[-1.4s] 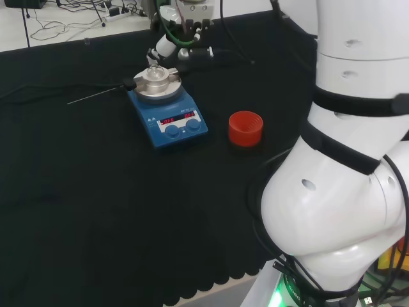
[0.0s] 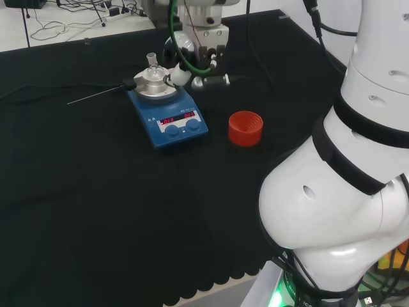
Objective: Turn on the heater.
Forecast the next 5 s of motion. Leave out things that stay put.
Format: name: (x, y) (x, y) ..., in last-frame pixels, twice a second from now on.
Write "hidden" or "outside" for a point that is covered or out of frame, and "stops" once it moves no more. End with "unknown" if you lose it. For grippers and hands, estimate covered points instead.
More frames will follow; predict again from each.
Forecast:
robot's hand: (176, 79) (197, 99) (200, 112) (195, 117) (190, 122) (190, 125) (191, 125) (191, 127) (190, 129) stops

